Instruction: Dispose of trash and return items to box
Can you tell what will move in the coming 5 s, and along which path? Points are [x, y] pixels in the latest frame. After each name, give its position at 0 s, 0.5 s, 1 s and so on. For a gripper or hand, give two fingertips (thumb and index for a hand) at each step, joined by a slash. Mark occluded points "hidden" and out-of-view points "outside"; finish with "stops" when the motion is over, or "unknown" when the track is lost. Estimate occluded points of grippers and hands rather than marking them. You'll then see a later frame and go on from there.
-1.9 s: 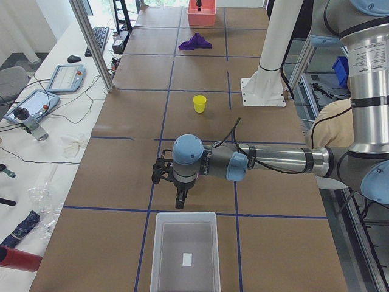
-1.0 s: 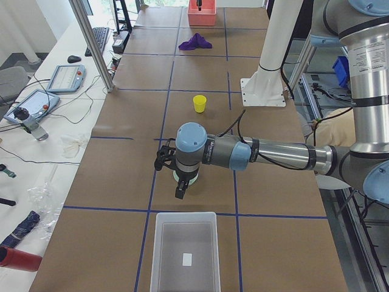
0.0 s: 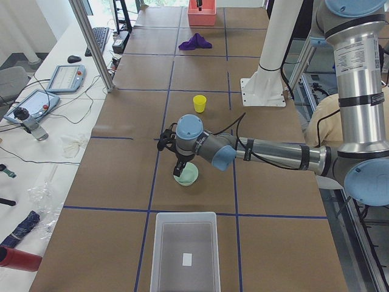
yellow cup: [199, 103] [199, 103] [199, 103] [199, 103] [199, 103] [199, 103] [197, 105] [188, 110] [181, 120] [187, 171] [194, 222]
person's hand: outside outside [320, 124]/[315, 121] [320, 124]/[316, 121] [321, 125]/[316, 122] [321, 125]/[316, 122] [321, 124]/[316, 121] [325, 124]/[321, 121] [329, 124]/[325, 120] [327, 124]/[323, 121] [325, 125]/[320, 121]
robot's left gripper: [179, 171]/[188, 154] [196, 136]/[198, 121] [202, 116]/[201, 103] [201, 110]/[201, 98] [203, 111]/[202, 100] [201, 114]/[201, 104] [202, 109]/[202, 108] [188, 100]/[188, 99] [177, 126]/[178, 125] [174, 188]/[175, 187] [185, 243]/[186, 242]

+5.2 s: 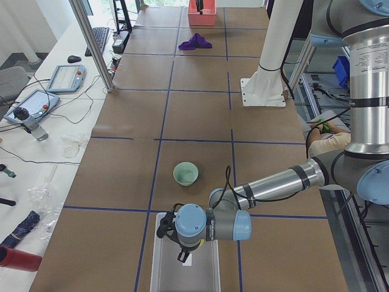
purple cloth: [195, 43] [195, 43] [195, 43] [195, 43] [195, 43] [195, 43] [196, 36] [197, 23] [199, 11] [200, 9] [202, 10]
robot's left gripper: [189, 249]/[189, 248] [196, 247]/[197, 246] [199, 245]/[199, 243] [187, 239]/[194, 225] [173, 215]/[182, 195] [174, 194]/[183, 175] [181, 179]/[188, 162] [183, 175]/[189, 159] [182, 173]/[188, 157] [180, 179]/[186, 163] [181, 182]/[186, 166]
robot's right gripper: [202, 16]/[199, 13] [203, 18]/[200, 15] [203, 20]/[200, 17] [202, 23]/[200, 20] [199, 35]/[199, 30] [199, 40]/[200, 35] [201, 40]/[201, 39] [199, 27]/[199, 27] outside outside outside

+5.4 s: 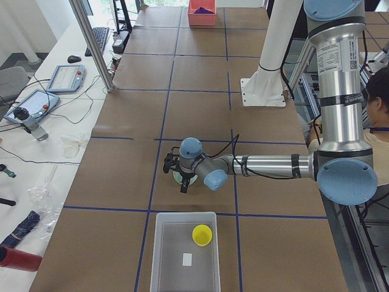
pale green bowl: [185, 174] [185, 174] [186, 174] [187, 172] [189, 170] [192, 195] [195, 235] [198, 268] [197, 274] [196, 278] [196, 278]
person's hand: outside outside [302, 107]/[299, 103] [301, 107]/[297, 103] [300, 107]/[295, 103] [300, 105]/[296, 102] [301, 102]/[297, 99] [302, 100]/[298, 96] [303, 99]/[299, 95] [303, 98]/[300, 94] outside
robot's left gripper: [184, 190]/[188, 173] [186, 190]/[190, 175] [189, 186]/[190, 182] [189, 174]/[189, 174] [190, 170]/[191, 169] [179, 209]/[179, 208] [186, 258]/[186, 257] [190, 282]/[190, 281] [190, 288]/[191, 286] [190, 288]/[196, 272] [171, 238]/[179, 214]
robot's right gripper: outside [197, 0]/outside [196, 4]/[196, 0] [196, 4]/[197, 1] [197, 5]/[197, 2] stops

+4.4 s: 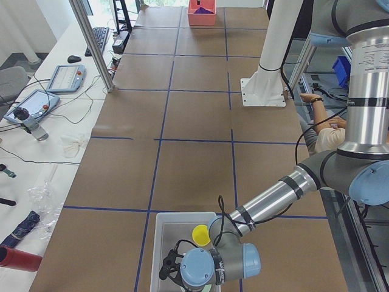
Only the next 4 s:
robot's left gripper: [190, 291]/[195, 280] [179, 259]/[186, 233] [162, 201]/[169, 180] [163, 176]/[171, 157] [170, 173]/[177, 153] [169, 173]/[177, 154] [172, 169]/[179, 151] [182, 172]/[188, 153] [179, 178]/[184, 158]
robot's right gripper: [199, 6]/[199, 3] [198, 7]/[198, 3] [198, 10]/[196, 5] [198, 10]/[196, 6] [197, 12]/[195, 8] [196, 12]/[194, 8] [196, 13]/[194, 8] stops

